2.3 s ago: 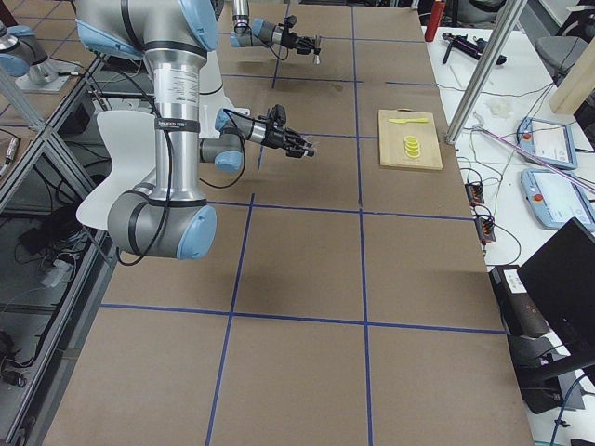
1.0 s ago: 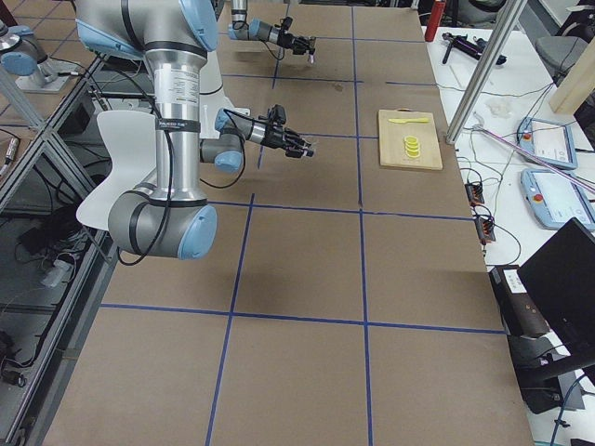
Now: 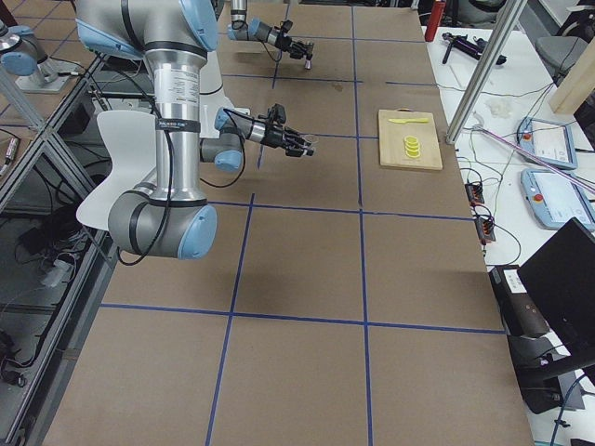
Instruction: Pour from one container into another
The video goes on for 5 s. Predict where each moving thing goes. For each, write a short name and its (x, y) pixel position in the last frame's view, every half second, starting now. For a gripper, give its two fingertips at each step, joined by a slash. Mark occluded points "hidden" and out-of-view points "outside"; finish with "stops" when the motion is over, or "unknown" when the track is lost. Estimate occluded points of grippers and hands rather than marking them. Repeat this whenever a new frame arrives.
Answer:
robot's left gripper: (304, 72)/(303, 73) (304, 72)/(303, 74) (303, 73)/(302, 75) (303, 74)/(302, 76) (303, 74)/(302, 76) (303, 70)/(298, 77) (303, 69)/(297, 77) (302, 67)/(296, 75) (299, 69)/(292, 76) (296, 68)/(287, 74) (291, 69)/(281, 75)

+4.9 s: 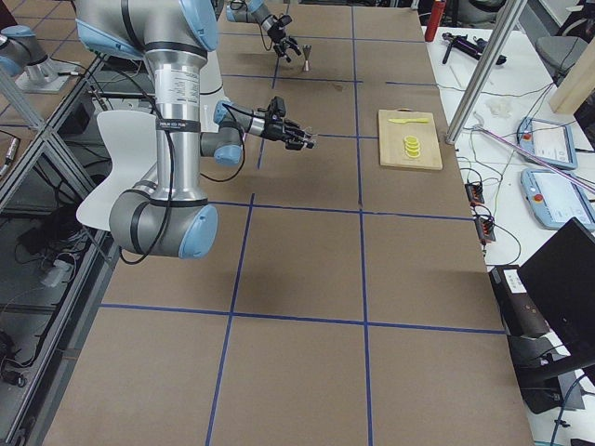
small clear glass cup: (311, 138) (310, 142) (310, 146) (310, 153) (310, 172) (308, 193) (307, 196) (306, 197) (305, 199) (304, 201) (302, 203)
robot's left gripper: (291, 70)/(282, 75) (290, 62)/(281, 67) (300, 52)/(293, 58) (327, 44)/(321, 53) (345, 28)/(338, 37) (343, 22)/(337, 30) stops
robot's right gripper: (311, 138)/(313, 146) (311, 138)/(313, 147) (311, 142)/(313, 150) (311, 151)/(312, 160) (310, 172)/(311, 182) (310, 193)/(310, 203) (308, 195)/(308, 205) (306, 195)/(307, 205) (306, 196)/(307, 206) stops

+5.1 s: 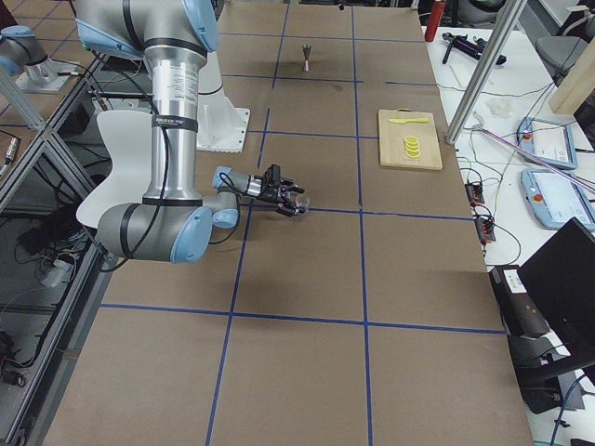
robot's left gripper: (340, 21)/(335, 29) (340, 21)/(335, 29) (340, 21)/(335, 29) (340, 21)/(335, 29) (338, 23)/(334, 31) (335, 26)/(330, 33) (332, 27)/(326, 33) (326, 21)/(322, 27) (319, 20)/(314, 26) (322, 17)/(317, 21) (325, 13)/(322, 18)
robot's right gripper: (304, 194)/(305, 211) (303, 192)/(304, 211) (289, 194)/(291, 213) (276, 199)/(280, 219) (279, 220)/(283, 240) (294, 246)/(298, 268) (311, 282)/(319, 310) (315, 291)/(323, 323) (323, 268)/(330, 299) (318, 265)/(323, 296) (317, 265)/(322, 297)

